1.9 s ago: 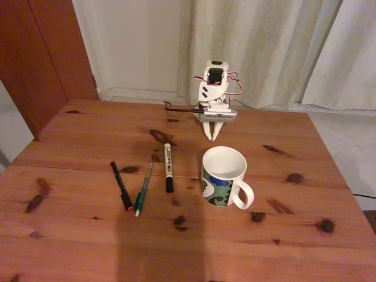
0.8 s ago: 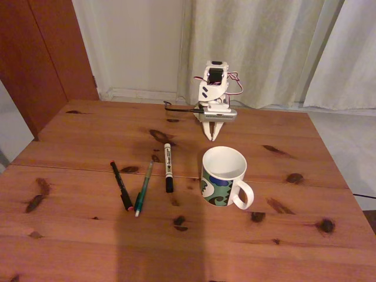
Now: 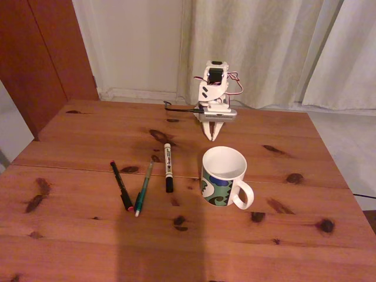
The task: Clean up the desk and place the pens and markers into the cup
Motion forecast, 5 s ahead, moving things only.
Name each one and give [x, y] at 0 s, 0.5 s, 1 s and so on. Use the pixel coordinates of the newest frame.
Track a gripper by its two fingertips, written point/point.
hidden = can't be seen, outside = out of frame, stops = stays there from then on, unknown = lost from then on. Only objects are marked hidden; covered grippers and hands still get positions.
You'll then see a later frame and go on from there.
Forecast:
gripper: [211, 141]/[211, 141] [212, 133]/[212, 133] [204, 137]/[204, 137] [180, 144]/[180, 144] [171, 148]/[171, 148] [167, 154]/[167, 154] [169, 159]/[169, 159] [170, 160]/[163, 159] [171, 160]/[164, 159] [172, 165]/[166, 164] [172, 163]/[169, 163]

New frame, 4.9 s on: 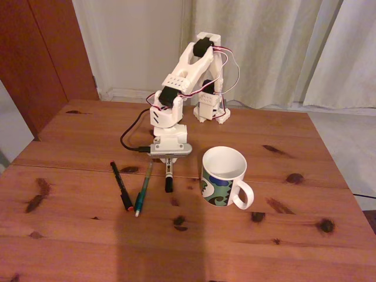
white marker with black cap: [169, 168] [172, 146] [183, 142] [207, 136] [213, 131] [204, 131] [203, 144] [202, 155] [201, 162] [212, 169] [221, 173]
gripper: [172, 164]/[169, 164] [173, 149]/[170, 148] [190, 149]/[187, 148] [216, 145]/[211, 145] [221, 141]/[217, 141] [213, 142]/[209, 142] [213, 152]/[208, 152] [212, 162]/[207, 162] [211, 167]/[207, 167] [211, 168]/[203, 167] [212, 156]/[212, 156]

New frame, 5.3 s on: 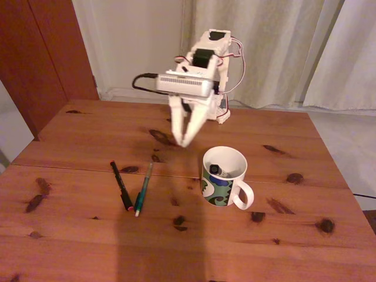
gripper: [181, 149]/[181, 148] [136, 162]/[136, 162] [130, 177]/[130, 177] [129, 176]/[129, 176] [145, 179]/[145, 179] [152, 178]/[152, 178] [150, 176]/[150, 176] [143, 172]/[143, 172] [143, 173]/[143, 173] [143, 173]/[143, 173] [148, 175]/[148, 175]

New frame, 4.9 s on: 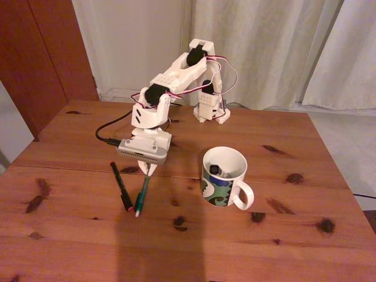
teal mechanical pencil: [144, 190] [144, 190] [144, 190] [142, 190] [141, 189] [146, 172] [164, 142] [182, 125] [198, 132] [214, 139] [213, 153]
black pen with red ends: [122, 186] [122, 186] [122, 186] [122, 186] [104, 183] [99, 182] stops
gripper: [148, 176]/[148, 175] [148, 177]/[144, 175] [149, 178]/[144, 177] [146, 182]/[140, 181] [146, 182]/[144, 182] [149, 166]/[147, 165] [172, 142]/[170, 141] [194, 132]/[191, 132] [220, 139]/[217, 139] [223, 145]/[220, 145] [221, 155]/[218, 155]

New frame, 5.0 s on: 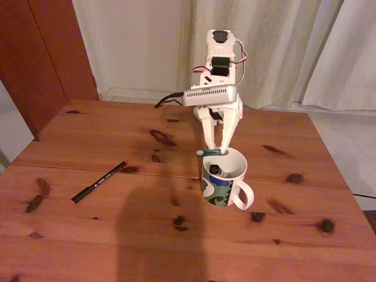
teal mechanical pencil: [213, 153] [212, 160] [214, 166] [216, 171] [217, 175] stops
gripper: [221, 155]/[218, 155] [219, 161]/[216, 161] [218, 162]/[216, 162] [218, 163]/[211, 162] [204, 147]/[196, 147] [149, 136]/[149, 136] [117, 155]/[117, 155] [109, 171]/[109, 171] [109, 172]/[109, 172] [113, 173]/[113, 173] [114, 173]/[114, 173]

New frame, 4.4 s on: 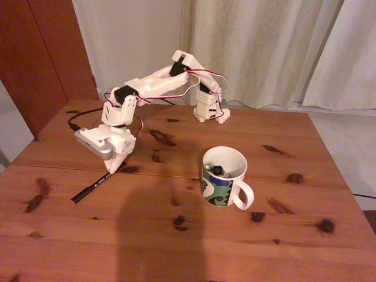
black pen with red ends: [99, 182] [99, 182] [99, 182] [99, 182] [99, 182] [99, 182] [99, 182] [102, 179] [118, 162] [157, 130] [196, 113]
gripper: [111, 173]/[111, 172] [114, 173]/[114, 173] [114, 173]/[114, 173] [111, 170]/[111, 170] [111, 171]/[107, 167] [111, 171]/[107, 167] [117, 175]/[112, 171] [115, 175]/[114, 174] [128, 159]/[127, 158] [176, 129]/[174, 128] [211, 119]/[209, 119]

